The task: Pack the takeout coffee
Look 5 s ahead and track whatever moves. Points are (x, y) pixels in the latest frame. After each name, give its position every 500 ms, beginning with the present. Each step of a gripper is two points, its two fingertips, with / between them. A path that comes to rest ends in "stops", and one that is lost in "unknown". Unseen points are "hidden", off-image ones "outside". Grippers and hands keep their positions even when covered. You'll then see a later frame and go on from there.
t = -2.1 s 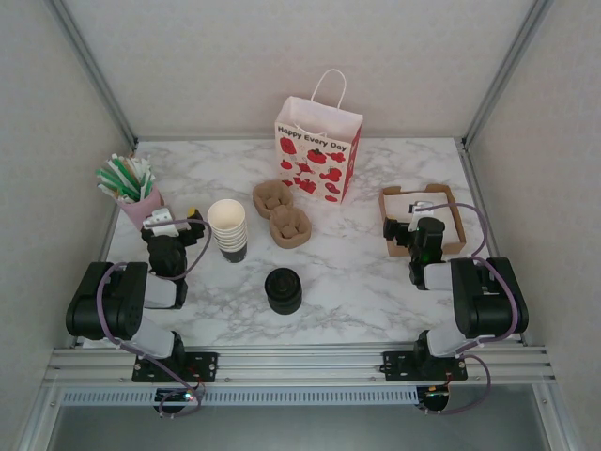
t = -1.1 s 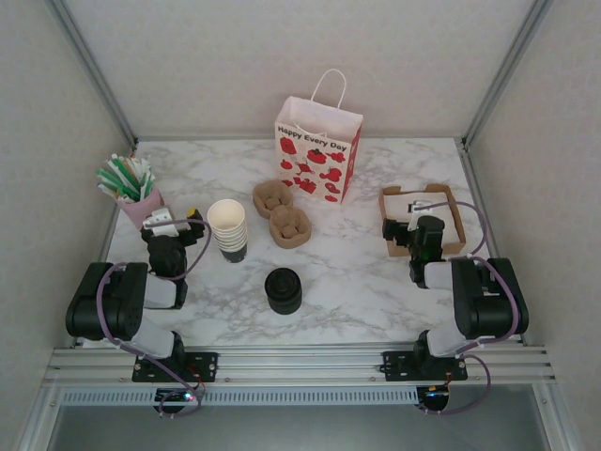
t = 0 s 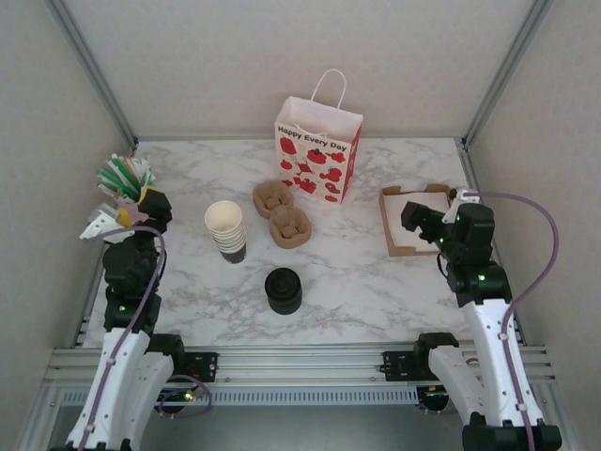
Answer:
robot's left gripper: (122, 208)/(147, 187) (139, 199)/(158, 181) (176, 196)/(194, 174) (188, 207)/(211, 195) (191, 213)/(208, 208) (234, 215)/(249, 215) (239, 218)/(247, 218) (239, 218)/(246, 219) (242, 217)/(242, 217) stops
robot's right gripper: (412, 206)/(445, 217) (403, 222)/(432, 235) (378, 219)/(403, 231) (333, 231)/(366, 233) (324, 225)/(355, 227) (311, 229)/(334, 232) (300, 227)/(316, 232) (296, 229)/(312, 234) (281, 234)/(294, 240) (262, 226)/(269, 232) (250, 224)/(256, 230)

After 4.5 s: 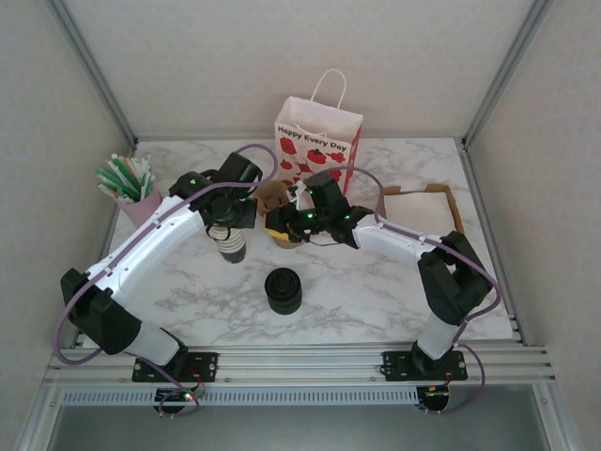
green paper cup: (224, 221) (224, 220) (224, 218) (222, 217) (222, 216) (222, 213) (223, 208) (228, 201) (234, 195) (267, 214) (300, 234)
robot's left gripper: (241, 217)/(241, 217) (239, 215)/(239, 215) (237, 213)/(237, 213) (236, 211)/(236, 211) (235, 210)/(235, 210) (234, 209)/(234, 209) (231, 200)/(231, 200) (221, 182)/(221, 182) (237, 183)/(237, 183) (299, 209)/(299, 209) (328, 234)/(328, 234)
robot's right gripper: (262, 227)/(270, 232) (250, 224)/(256, 230) (244, 222)/(250, 230) (243, 218)/(246, 224) (241, 213)/(245, 222) (239, 219)/(243, 229) (242, 221)/(248, 231) (250, 219)/(262, 230) (284, 213)/(307, 222) (361, 233)/(395, 244) (382, 247)/(417, 260)

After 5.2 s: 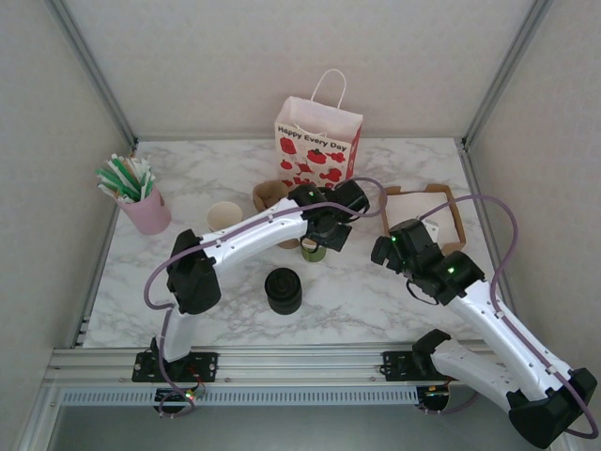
green paper cup: (314, 242) (316, 243) (319, 244) (322, 245) (325, 248) stops
robot's left gripper: (329, 238)/(330, 238) (330, 242)/(330, 242) (333, 238)/(333, 238) (338, 239)/(338, 240) (339, 241)/(349, 245) (335, 221)/(366, 234) (304, 204)/(339, 213) (261, 221)/(296, 224) (239, 221)/(274, 219) (226, 214)/(262, 207) (217, 217)/(250, 209)
robot's right gripper: (383, 248)/(418, 262) (383, 252)/(418, 265) (383, 252)/(418, 266) (383, 253)/(417, 266) (382, 254)/(416, 267) (382, 255)/(416, 268) (384, 253)/(419, 264) (358, 251)/(391, 257) (325, 259)/(359, 255) (333, 250)/(370, 245) (304, 263)/(337, 250)

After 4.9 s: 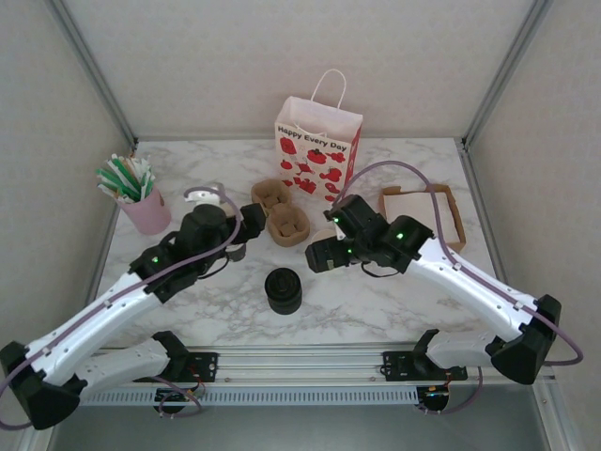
robot's left gripper: (222, 214)/(256, 206) (233, 245)/(252, 240) (238, 262)/(249, 258) (241, 274)/(247, 271) (243, 281)/(247, 278) (243, 280)/(247, 278) (243, 280)/(247, 278) (243, 280)/(247, 278) (246, 282)/(250, 280) (256, 291)/(259, 289) (260, 293)/(263, 290)
robot's right gripper: (314, 257)/(348, 247) (284, 280)/(314, 265) (277, 277)/(307, 265) (270, 282)/(300, 268) (270, 288)/(299, 273) (268, 288)/(296, 273) stops

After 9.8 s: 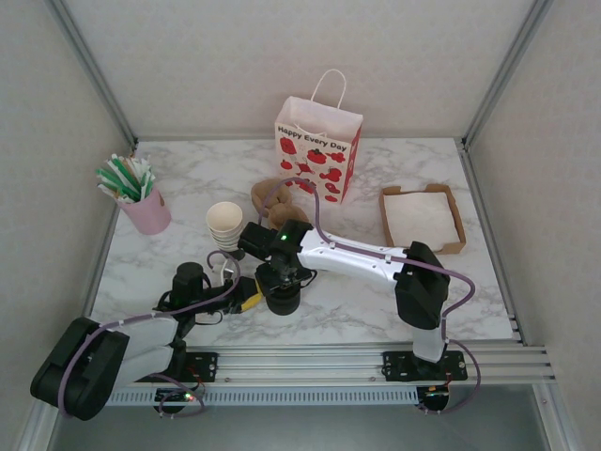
black cup lid: (282, 284) (282, 284) (283, 284) (283, 284) (283, 283) (284, 280) (313, 270) (346, 261) (347, 250) (334, 241) (330, 241)
robot's left gripper: (260, 296)/(264, 289) (261, 295)/(264, 287) (261, 295)/(264, 288) (261, 295)/(265, 288) (261, 296)/(264, 289) (260, 290)/(265, 282) (255, 275)/(267, 264) (264, 253)/(287, 248) (261, 215)/(289, 219) (263, 210)/(292, 220) (266, 210)/(294, 220)
robot's right gripper: (271, 286)/(295, 277) (271, 287)/(295, 278) (271, 287)/(295, 278) (271, 287)/(296, 278) (273, 287)/(297, 278) (273, 281)/(298, 272) (296, 267)/(322, 259) (342, 255)/(369, 253) (336, 247)/(363, 243) (320, 235)/(345, 229) (318, 239)/(342, 232)

